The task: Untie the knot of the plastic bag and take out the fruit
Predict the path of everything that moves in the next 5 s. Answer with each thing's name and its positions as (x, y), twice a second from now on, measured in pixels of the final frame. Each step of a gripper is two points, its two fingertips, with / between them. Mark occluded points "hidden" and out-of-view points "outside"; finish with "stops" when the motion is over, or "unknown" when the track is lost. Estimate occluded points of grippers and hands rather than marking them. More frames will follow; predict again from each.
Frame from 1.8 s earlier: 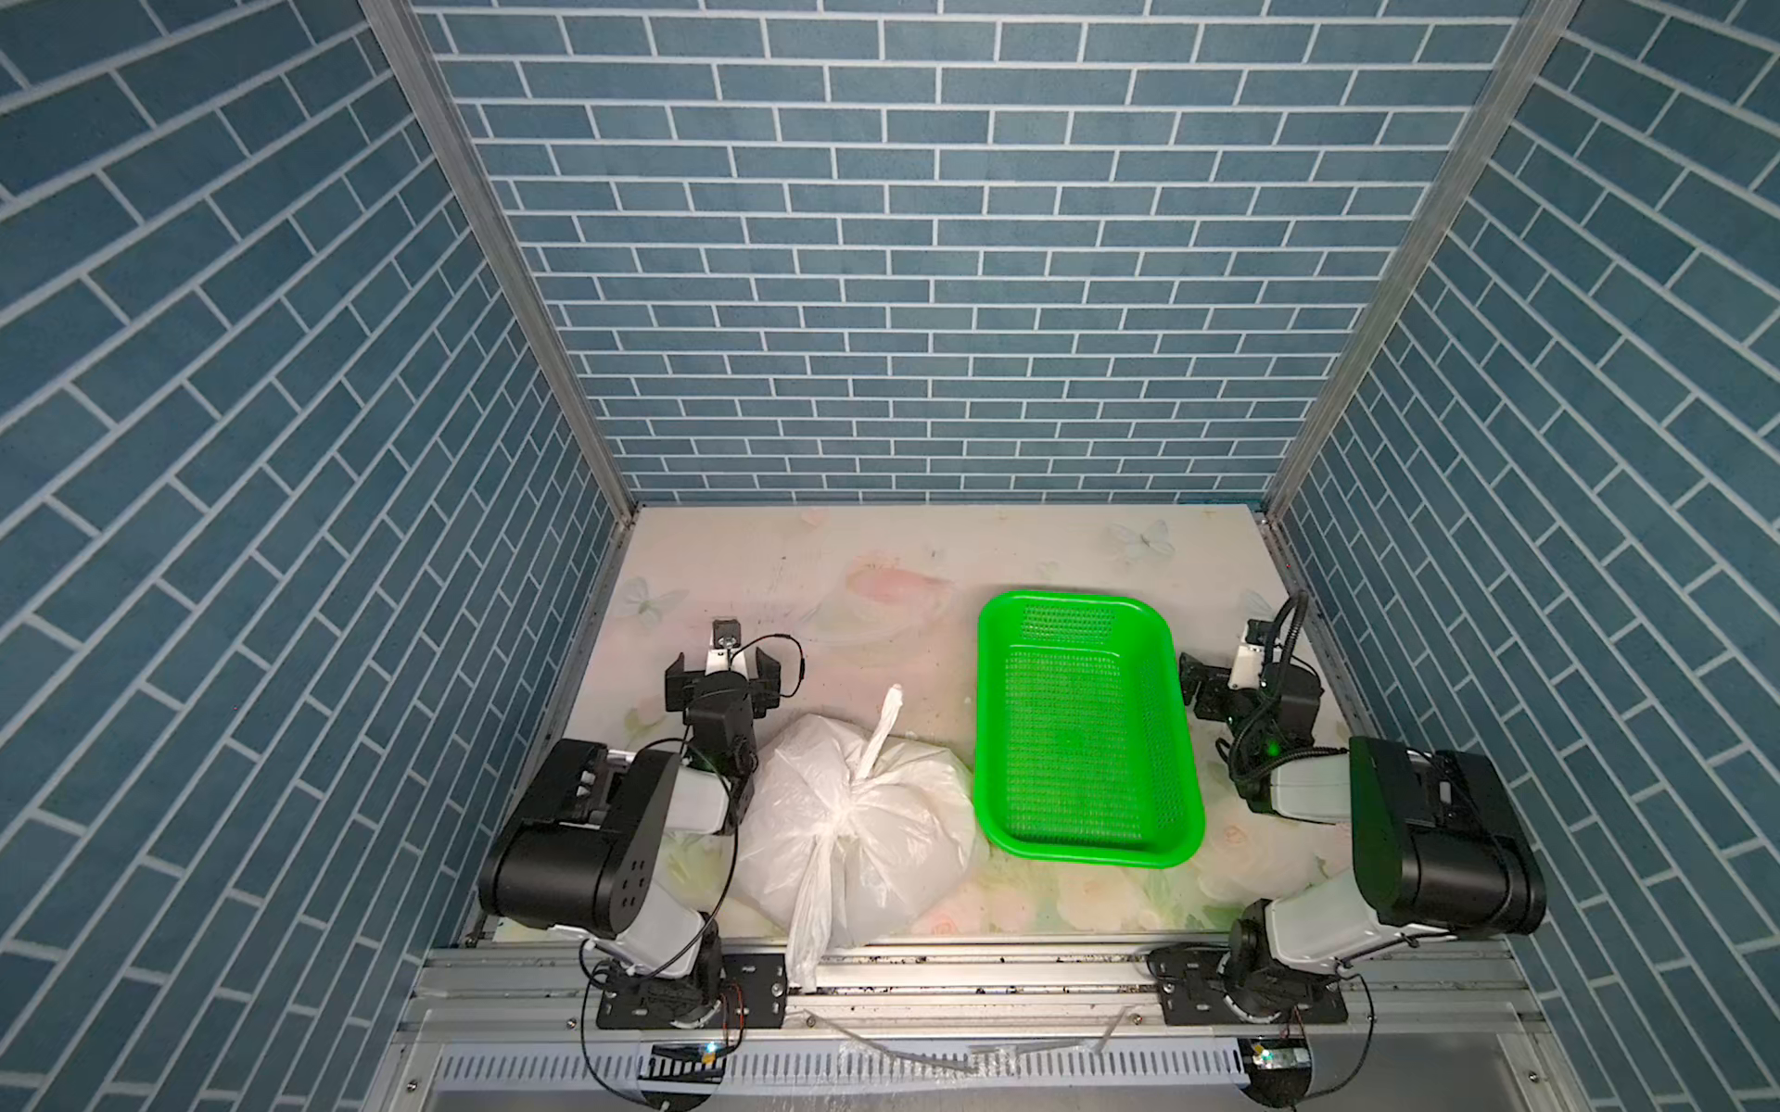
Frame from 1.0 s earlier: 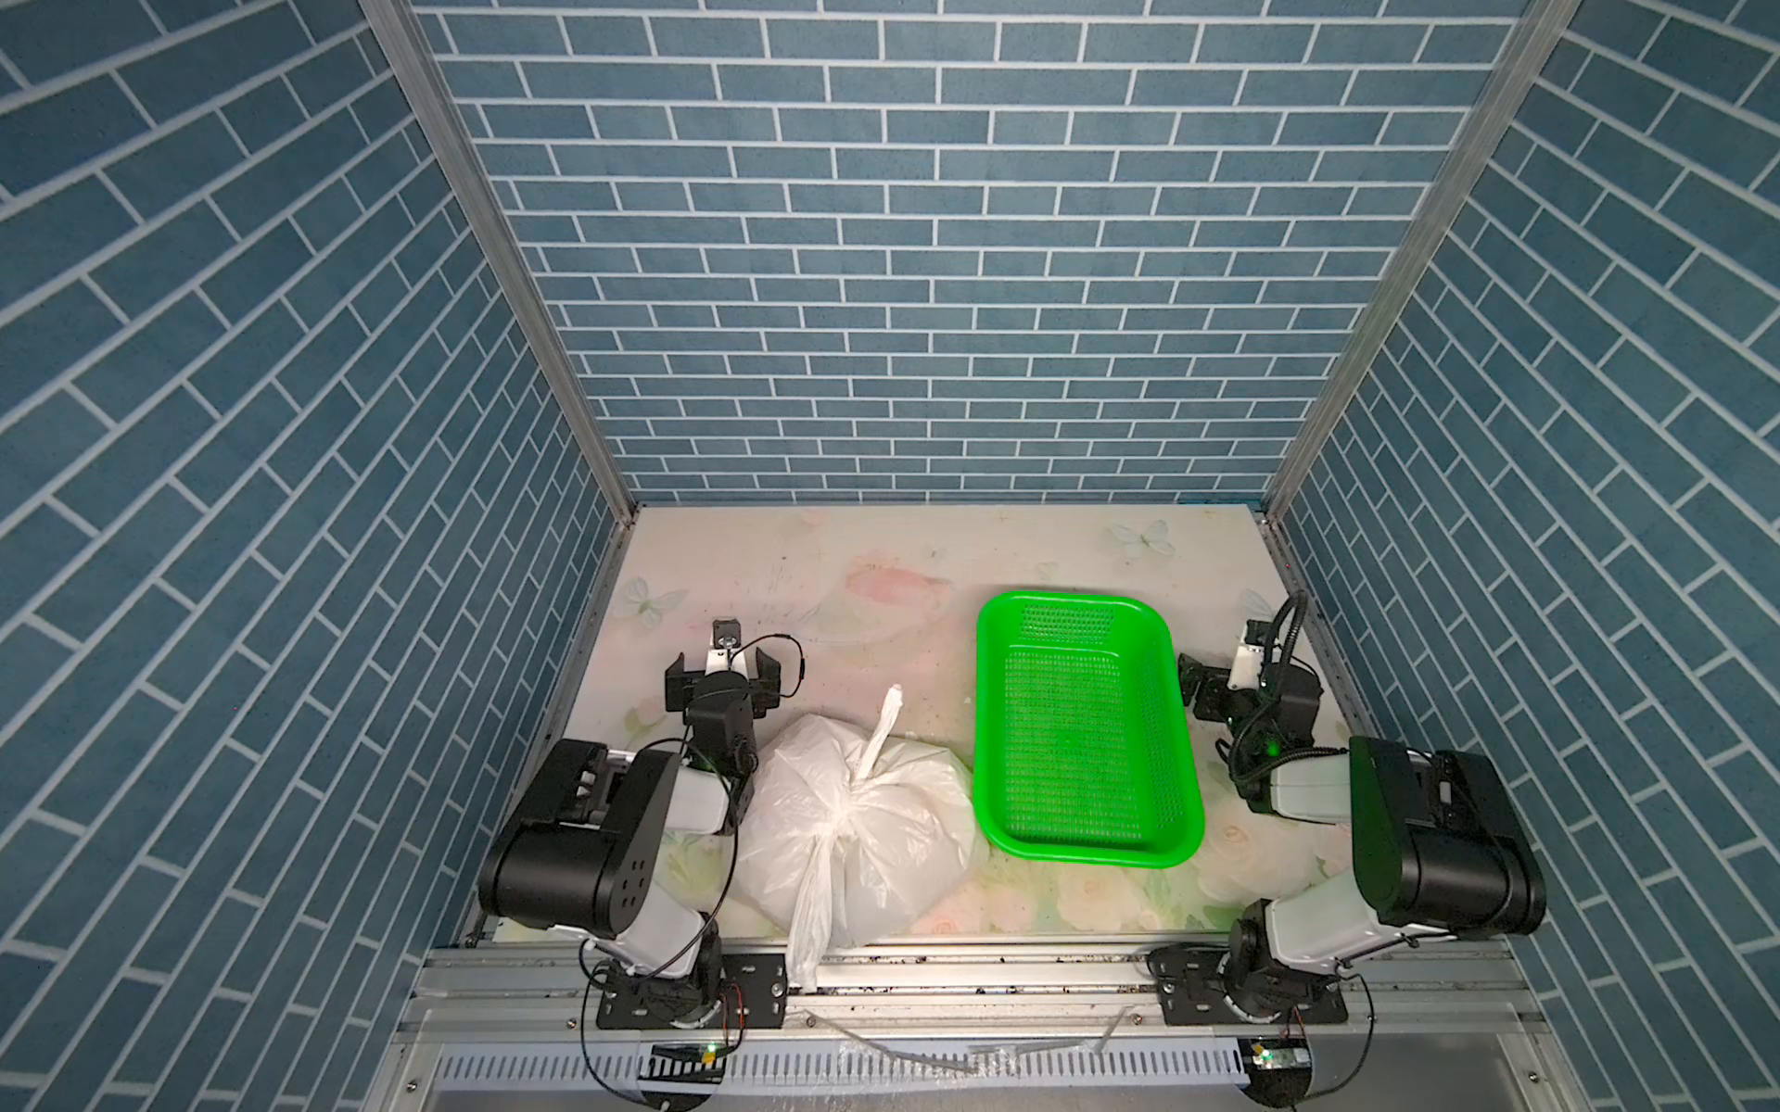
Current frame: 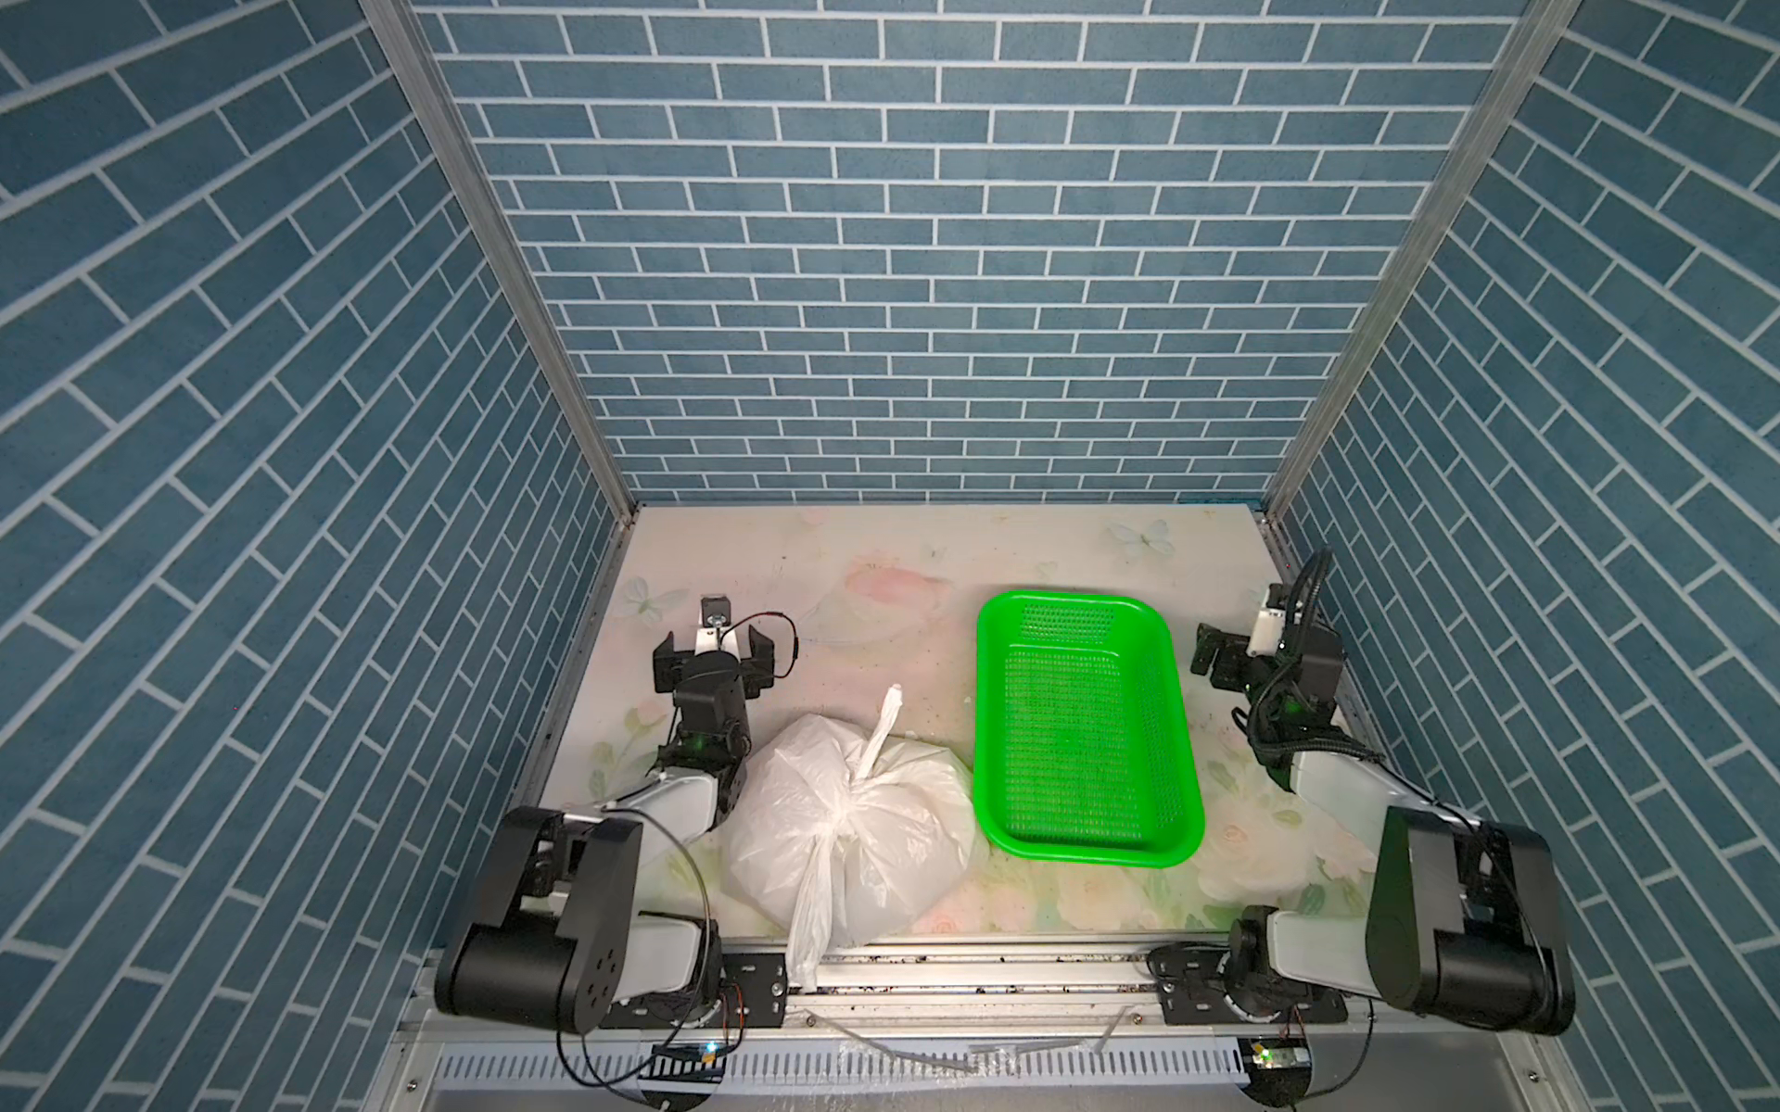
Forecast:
green plastic basket: (1085, 728) (1085, 727) (1097, 703) (1120, 665) (1149, 620) (1149, 620) (1170, 616) (1205, 592) (1224, 580) stops
robot's left gripper: (676, 635)/(748, 631) (692, 589)/(766, 587) (743, 596)/(814, 600) (740, 596)/(811, 598) (745, 594)/(816, 596) (751, 595)/(821, 598) (746, 603)/(817, 606) (747, 605)/(818, 608) (748, 600)/(819, 603) (740, 610)/(811, 608) (708, 632)/(781, 624)
robot's right gripper: (1199, 628)/(1267, 639) (1109, 607)/(1160, 610) (1066, 624)/(1110, 632) (1126, 559)/(1171, 567) (1112, 544)/(1155, 548) (1037, 588)/(1076, 586) (1064, 608)/(1077, 607) (1113, 594)/(1124, 593) (1126, 582)/(1147, 578) (1028, 611)/(1066, 592) (909, 751)/(931, 711)

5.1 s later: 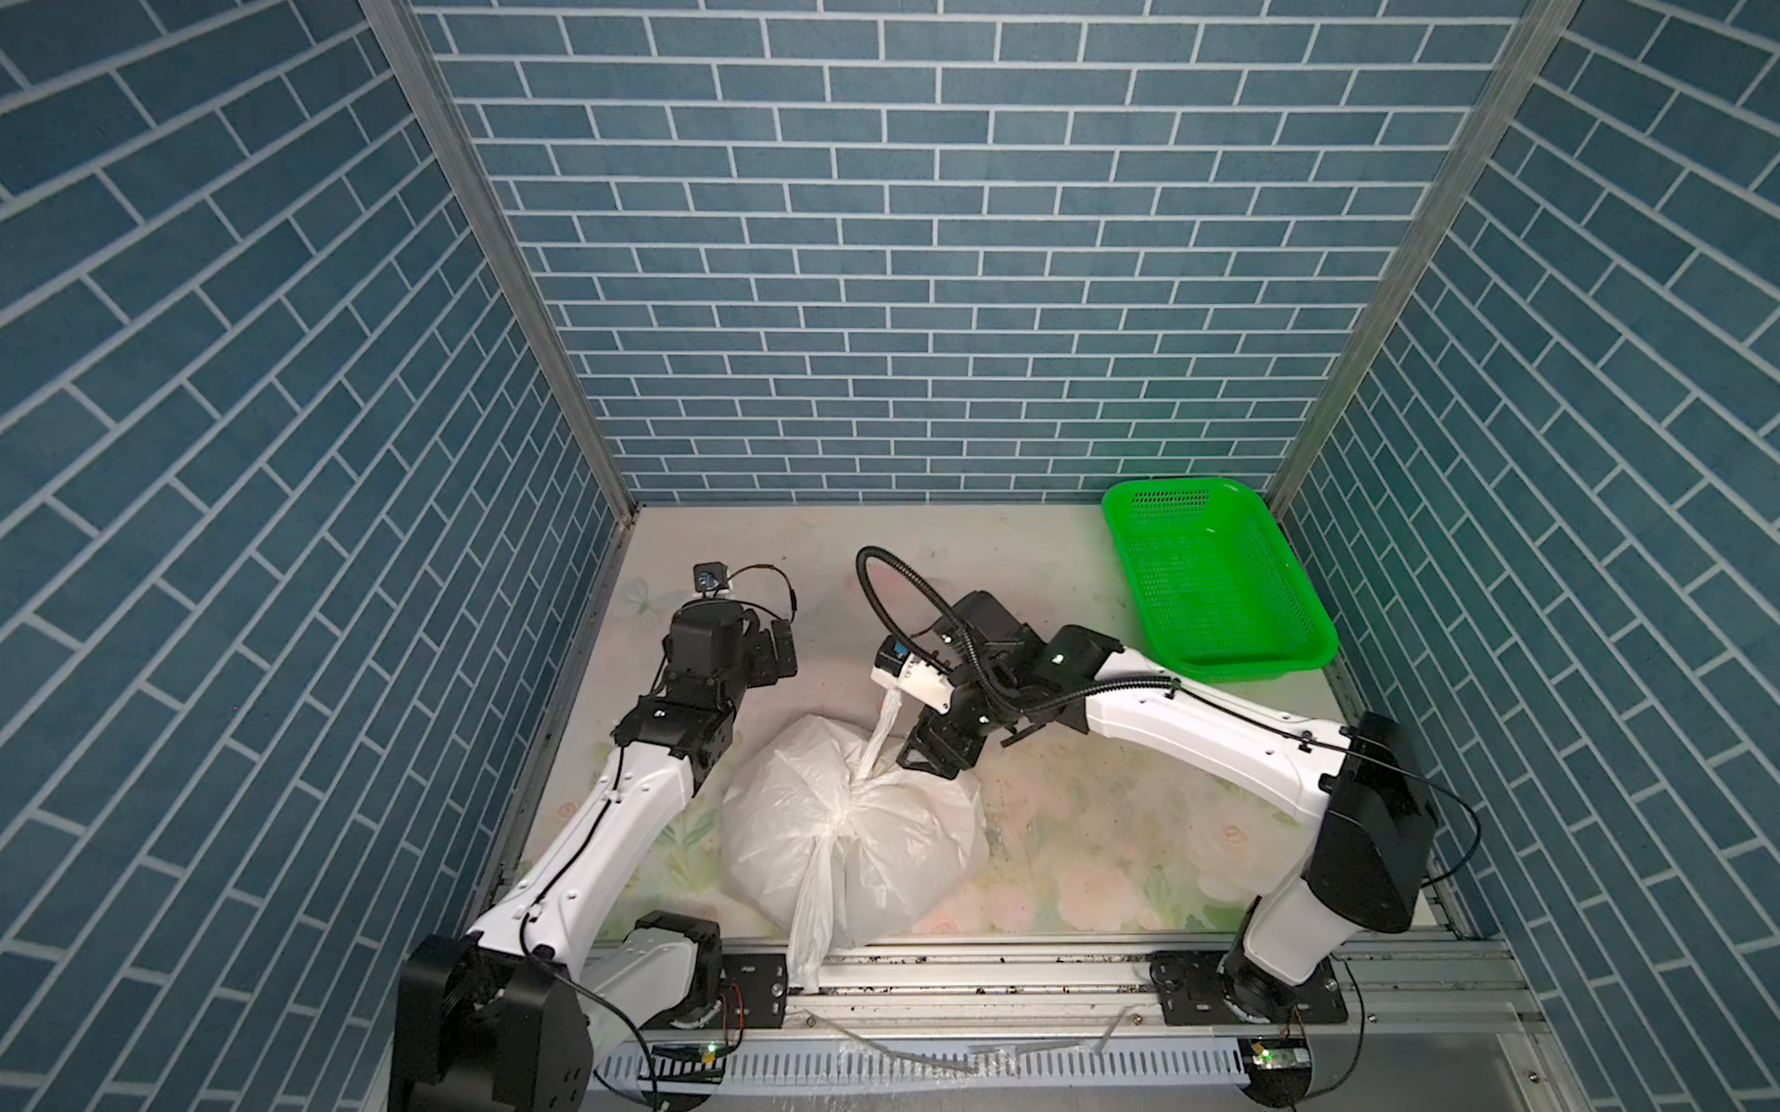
white plastic bag: (848, 826) (848, 827) (866, 807) (924, 750) (958, 726) (962, 721) (966, 717) (970, 712) (972, 707) (964, 698) (960, 691)
robot's left gripper: (708, 634)/(781, 626) (707, 657)/(779, 649) (708, 660)/(781, 652) (740, 631)/(810, 633) (891, 642)/(945, 681) (924, 661)/(965, 696) (947, 687)/(953, 692) (927, 673)/(927, 673) (867, 683)/(867, 683) (870, 651)/(870, 651) (881, 652)/(881, 652)
robot's right gripper: (900, 763)/(921, 722) (872, 824)/(883, 784) (886, 811)/(887, 810) (971, 691)/(972, 690) (1003, 672)/(1004, 671) (1010, 669)/(1011, 668) (1001, 666)/(1002, 665) (1027, 653)/(1028, 653) (1100, 663)/(1101, 663) (1061, 666)/(1095, 649) (1015, 634)/(1046, 612)

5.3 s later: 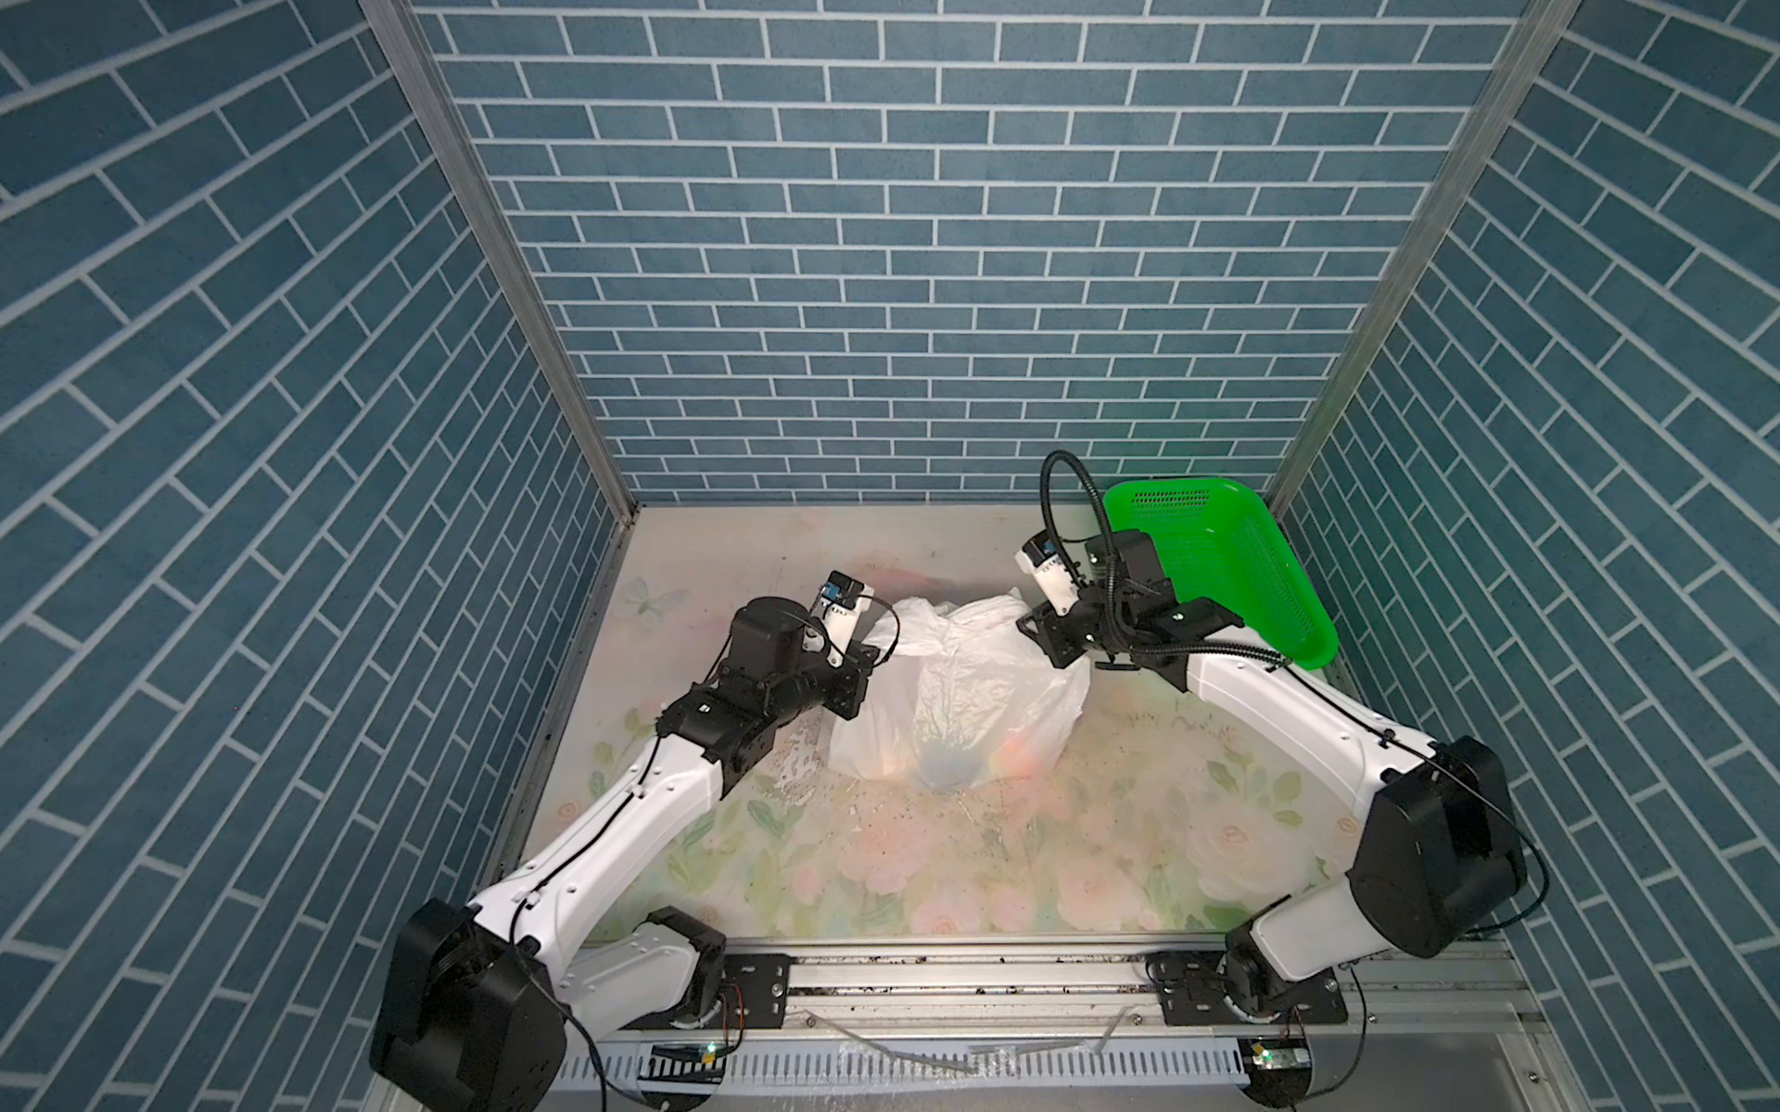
white plastic bag: (960, 689) (970, 687) (980, 689) (984, 688) (982, 678) (979, 669) (1001, 671) (1010, 712) stops
robot's left gripper: (879, 651)/(879, 651) (866, 654)/(866, 654) (894, 617)/(951, 665) (924, 606)/(967, 649) (915, 586)/(923, 593) (904, 582)/(904, 582) (919, 599)/(919, 599) (919, 684)/(919, 684) (920, 660)/(920, 660) stops
robot's right gripper: (1017, 625)/(1029, 617) (1075, 604)/(1076, 603) (1075, 610)/(1076, 610) (1074, 609)/(1075, 609) (1080, 608)/(1081, 607) (1084, 601)/(1085, 600) (1108, 591)/(1109, 591) (1096, 707)/(1097, 707) (1080, 651)/(1120, 642) (989, 619)/(1020, 590) (971, 656)/(993, 622)

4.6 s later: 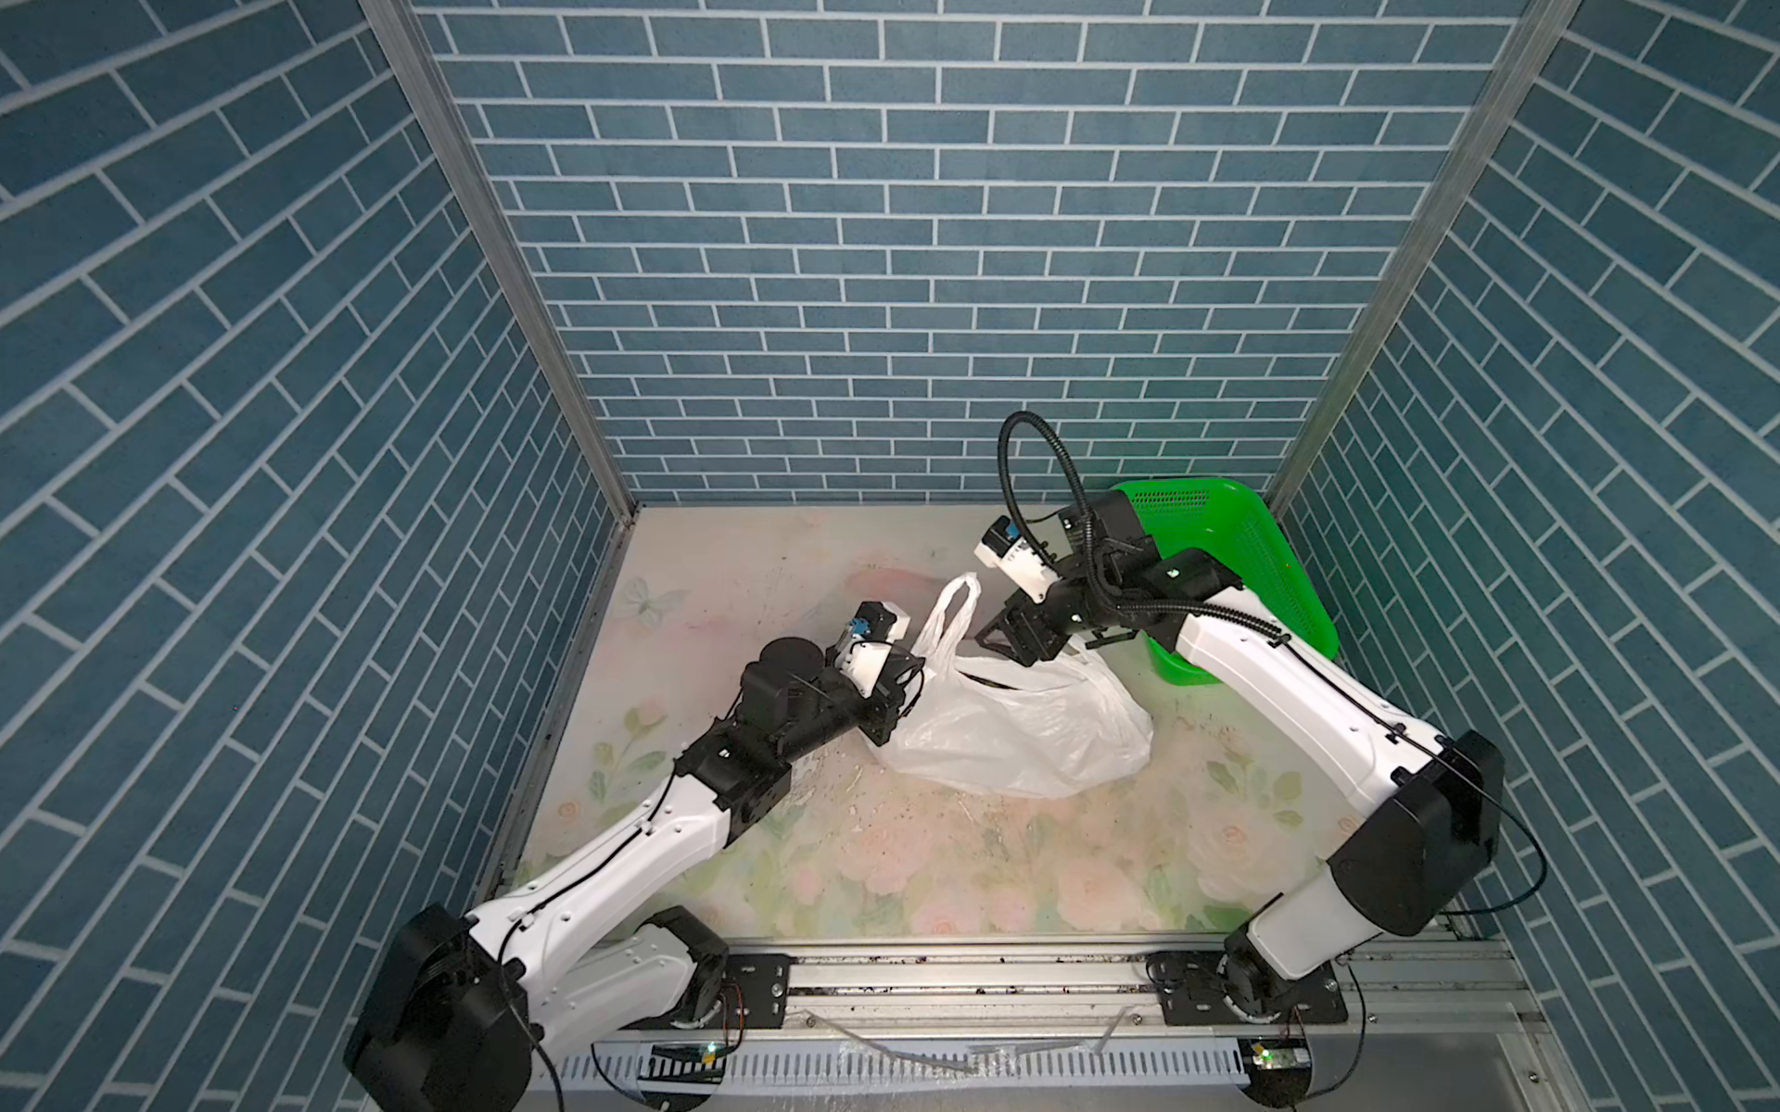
white plastic bag: (1010, 712) (1010, 711) (1010, 707) (1007, 705) (1003, 703) (993, 698) (991, 698) (992, 698) (984, 700) (969, 689) (957, 690)
robot's left gripper: (924, 662)/(924, 662) (923, 661)/(923, 661) (923, 661)/(923, 661) (906, 619)/(966, 660) (892, 626)/(960, 652) (803, 678)/(872, 695) (814, 683)/(882, 712) (860, 640)/(923, 685) (889, 601)/(950, 635) (836, 611)/(873, 622) (841, 628)/(866, 635)
robot's right gripper: (979, 639)/(1006, 607) (971, 667)/(991, 633) (974, 661)/(975, 661) (974, 638)/(975, 637) (987, 616)/(988, 615) (1001, 609)/(1002, 608) (1014, 605)/(1015, 605) (997, 590)/(998, 589) (975, 589)/(976, 588) stops

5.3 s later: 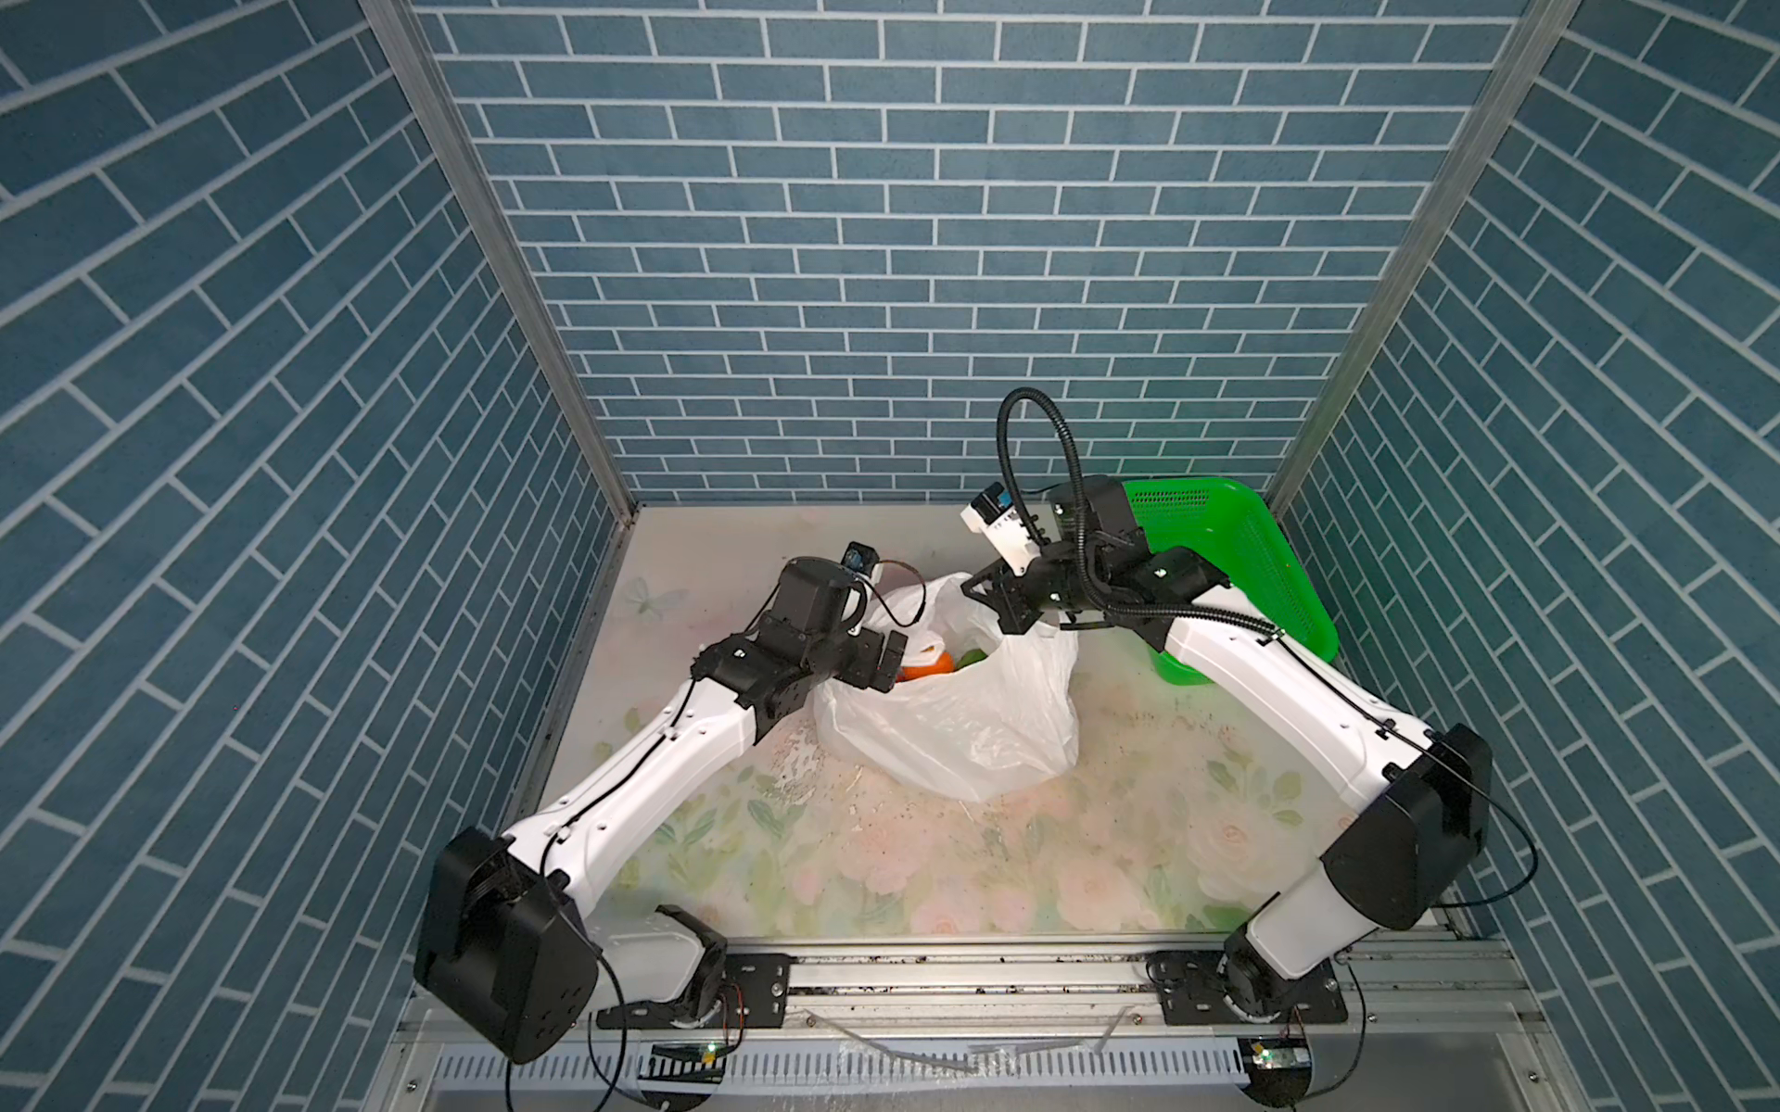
white plastic bag: (951, 692) (951, 693) (951, 695) (939, 696) (926, 698) (924, 701) (918, 709) (936, 691) (972, 669) (1000, 652) (996, 659)
orange fruit: (934, 670) (932, 670) (932, 670) (919, 669) (907, 667) (890, 679) (884, 687) (900, 669) (929, 646) (951, 629) (948, 634)
red fruit: hidden (877, 680) (882, 678) (871, 676) (859, 673) (847, 690) (843, 706) hidden hidden hidden hidden
yellow-green mango: (973, 667) (971, 667) (971, 667) (958, 670) (946, 673) (937, 676) hidden hidden hidden (981, 627) (978, 636)
robot's left gripper: (838, 619)/(903, 645) (867, 607)/(931, 639) (847, 587)/(914, 608) (795, 608)/(833, 615) (837, 634)/(837, 634) (843, 650)/(844, 650) (837, 668)/(837, 668) (857, 664)/(857, 664) (918, 597)/(918, 597) (916, 619)/(916, 619) (908, 625)/(910, 625)
robot's right gripper: (962, 590)/(962, 589) (957, 589)/(958, 589) (948, 593)/(948, 592) (943, 600)/(943, 599) (941, 592)/(948, 586) (934, 633)/(957, 613) (886, 661)/(908, 649) (989, 589)/(1035, 585) (1056, 583)/(1104, 579) (997, 616)/(1041, 611) (947, 667)/(986, 660)

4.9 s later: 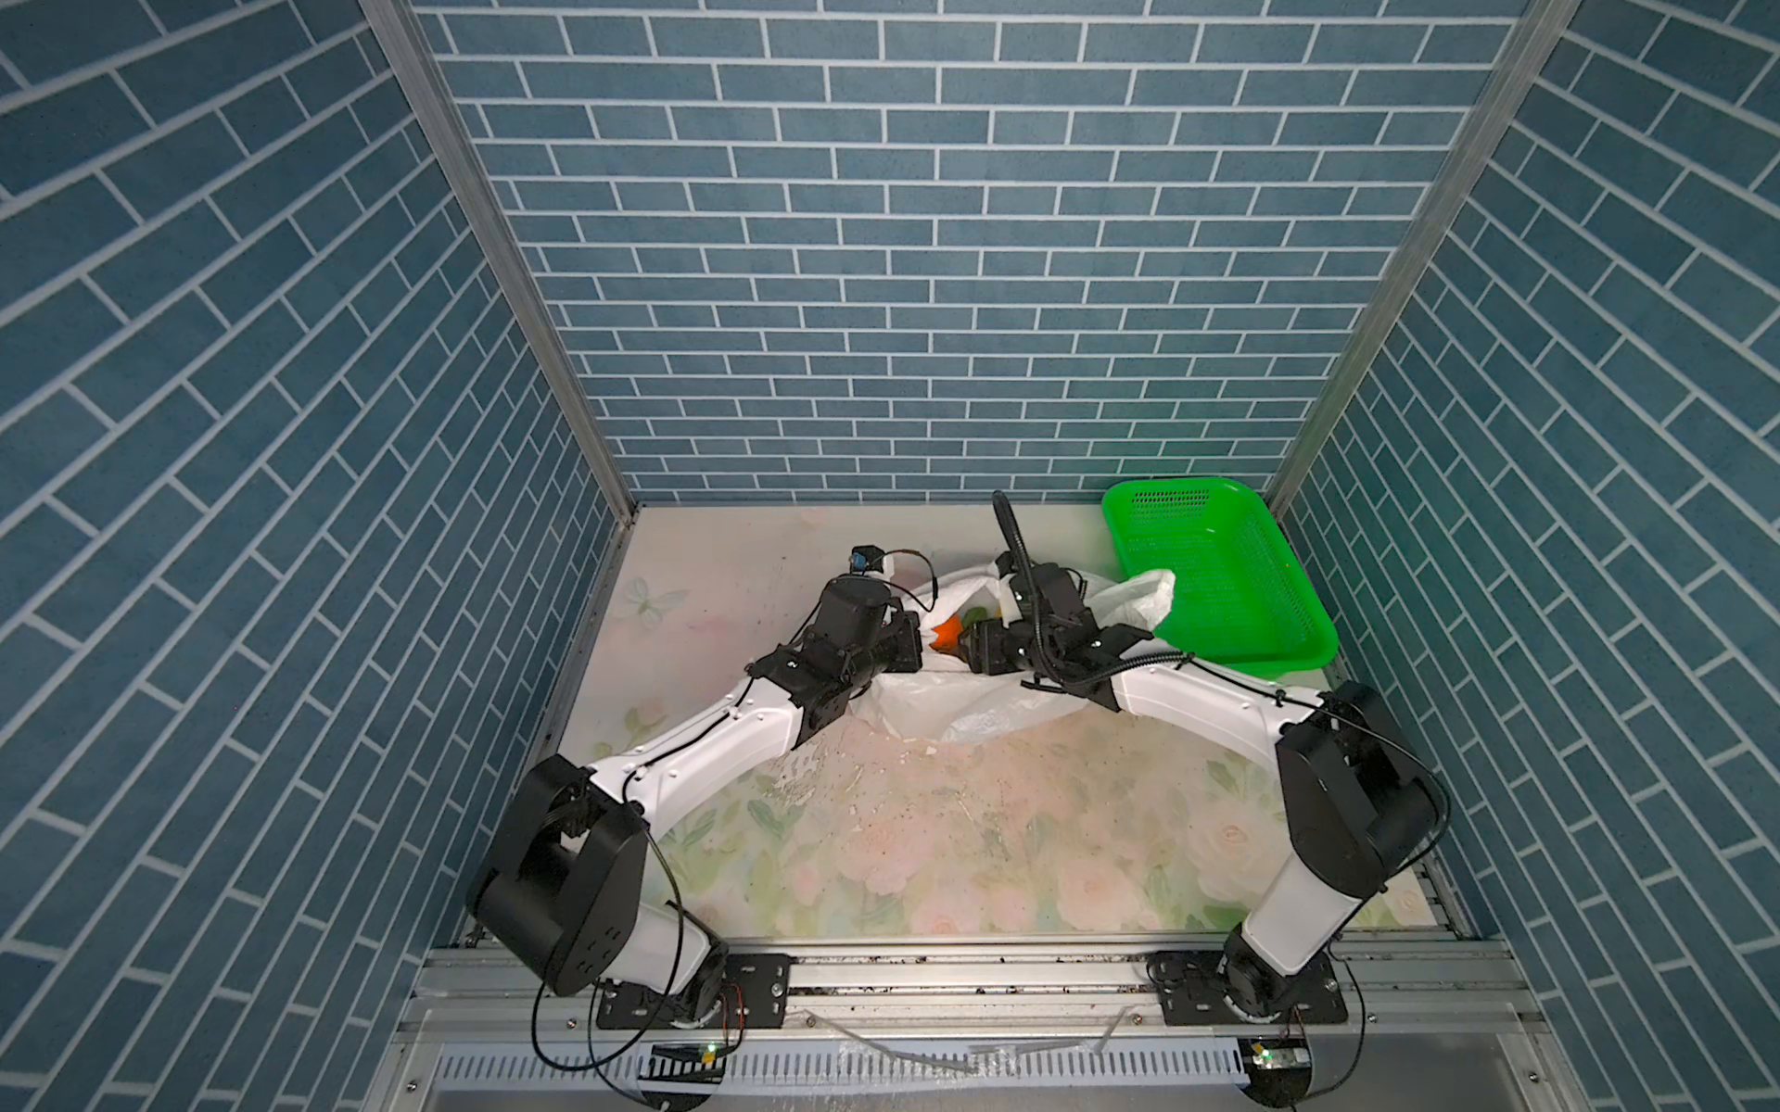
white plastic bag: (996, 659) (996, 662) (996, 664) (989, 668) (982, 673) (979, 667) (1012, 642) (1021, 651) (1026, 673) (1001, 695) (987, 701)
light green fruit: hidden (954, 673) (954, 673) (942, 678) (929, 684) (937, 687) (962, 664) (971, 667) (971, 695) (957, 717) (957, 709)
robot's left gripper: (913, 623)/(913, 623) (887, 627)/(929, 620) (904, 639)/(957, 638) (878, 664)/(894, 666) (882, 671)/(882, 671) (885, 687)/(885, 687) (927, 637)/(927, 637) (936, 647)/(936, 647) (925, 648)/(935, 648) (902, 639)/(929, 637) (919, 659)/(922, 660)
robot's right gripper: (957, 640)/(996, 636) (933, 703)/(970, 693) (927, 701)/(964, 691) (942, 723)/(979, 713) (921, 671)/(961, 663) (981, 589)/(1025, 596) (1080, 546)/(1128, 557) (988, 633)/(1031, 630) (967, 734)/(1008, 721) (946, 770)/(987, 749) (976, 692)/(1026, 687)

